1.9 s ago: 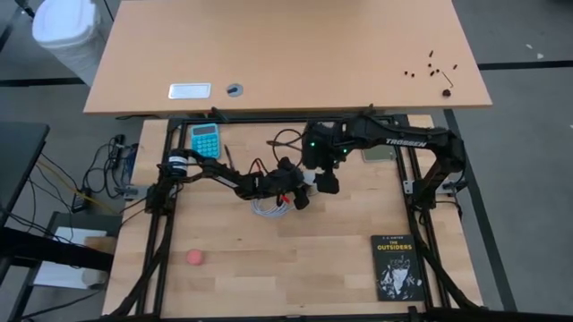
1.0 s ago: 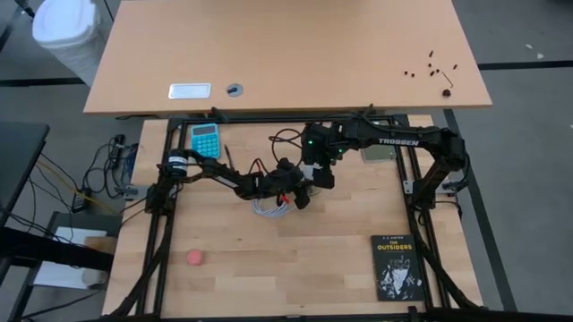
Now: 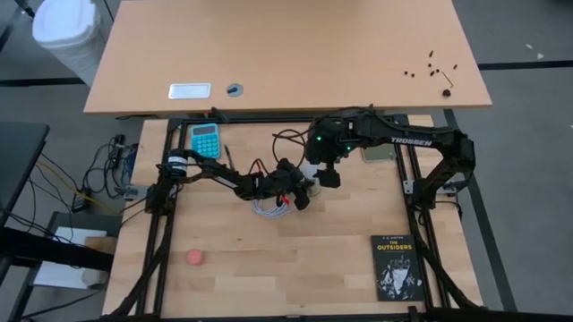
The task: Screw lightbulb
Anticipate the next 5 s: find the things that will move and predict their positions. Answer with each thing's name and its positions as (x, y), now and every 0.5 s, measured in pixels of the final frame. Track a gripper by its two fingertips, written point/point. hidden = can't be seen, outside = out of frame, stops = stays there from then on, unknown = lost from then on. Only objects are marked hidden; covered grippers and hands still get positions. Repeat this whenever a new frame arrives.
white lightbulb: (310, 174) (309, 176) (309, 176) (309, 177) (310, 177) (309, 174) (311, 175) (312, 178) (312, 181) (311, 185) (311, 186)
round bulb socket with cord: (310, 189) (310, 189) (310, 189) (310, 189) (310, 190) (310, 190) (311, 190) (311, 192) (312, 196) (312, 200) (312, 201)
robot's left gripper: (309, 175)/(314, 183) (309, 175)/(314, 183) (309, 175)/(314, 183) (310, 175)/(314, 184) (310, 176)/(314, 184) (310, 176)/(314, 185) (310, 176)/(314, 185) (311, 178)/(315, 187) (313, 182)/(316, 192) (314, 189)/(317, 199) (315, 191)/(317, 201)
robot's right gripper: (314, 178)/(312, 159) (315, 182)/(311, 161) (312, 183)/(308, 162) (310, 181)/(308, 162) (309, 184)/(307, 165) (304, 180)/(304, 158) (313, 183)/(308, 162) (318, 183)/(309, 162) (320, 192)/(309, 172) (318, 196)/(306, 178) (317, 199)/(306, 183)

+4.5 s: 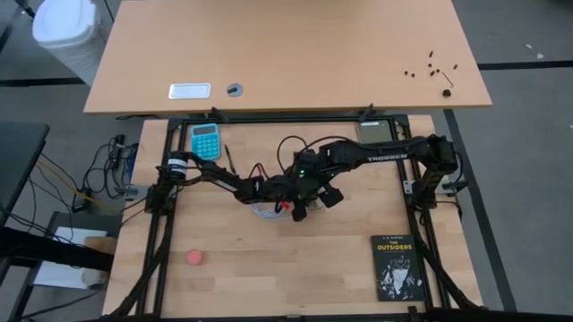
robot's right gripper: (318, 196)/(306, 178) (317, 199)/(306, 183) (318, 199)/(308, 184) (317, 199)/(307, 185) (315, 198)/(307, 184) (314, 198)/(308, 184) (310, 198)/(310, 183) (308, 198)/(313, 184) (306, 197)/(315, 186) (306, 200)/(313, 183) (311, 201)/(312, 180)

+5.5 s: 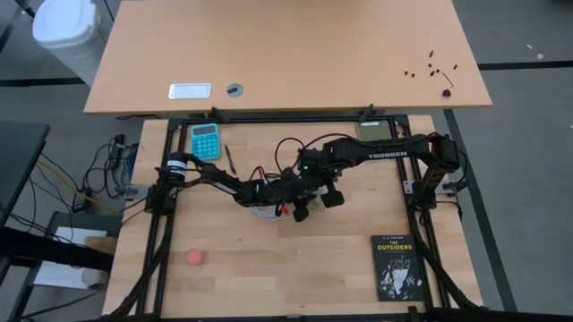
robot's right gripper: (322, 200)/(315, 179) (323, 198)/(310, 179) (329, 203)/(319, 182) (331, 195)/(325, 174) (324, 192)/(312, 172) (323, 197)/(310, 178) (318, 201)/(303, 183) (317, 203)/(303, 186) (314, 198)/(302, 182) (315, 198)/(304, 184) (316, 197)/(307, 182)

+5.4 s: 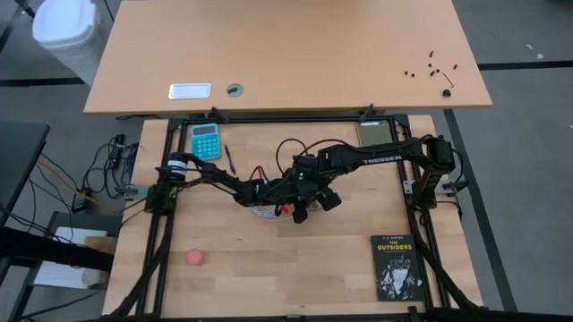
robot's right gripper: (315, 198)/(308, 185) (314, 199)/(309, 185) (311, 202)/(311, 187) (307, 201)/(313, 188) (305, 200)/(313, 188) (310, 201)/(314, 182) (324, 195)/(327, 175) (325, 187)/(328, 168) (321, 195)/(323, 179) (317, 201)/(318, 185) (324, 217)/(322, 202)

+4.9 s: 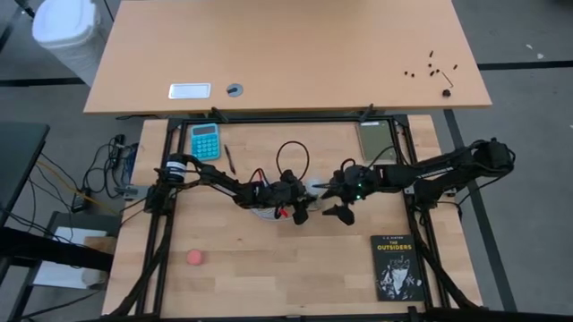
robot's right gripper: (322, 213)/(321, 198) (319, 204)/(321, 188) (323, 217)/(320, 201) (319, 197)/(321, 181) (316, 201)/(317, 185) (314, 202)/(314, 186) (325, 205)/(325, 190) (316, 201)/(317, 186) (321, 204)/(322, 189) (316, 196)/(316, 180) (326, 216)/(321, 202)

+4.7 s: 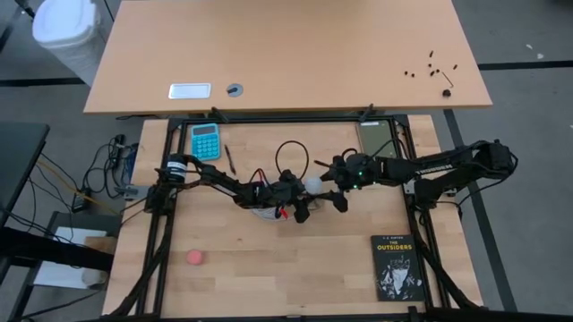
robot's right gripper: (316, 196)/(316, 181) (323, 210)/(322, 195) (313, 201)/(313, 186) (317, 205)/(316, 190) (321, 202)/(322, 186) (311, 198)/(312, 183) (319, 208)/(317, 194) (324, 200)/(323, 185) (313, 199)/(313, 185) (329, 209)/(326, 195) (314, 196)/(314, 181)

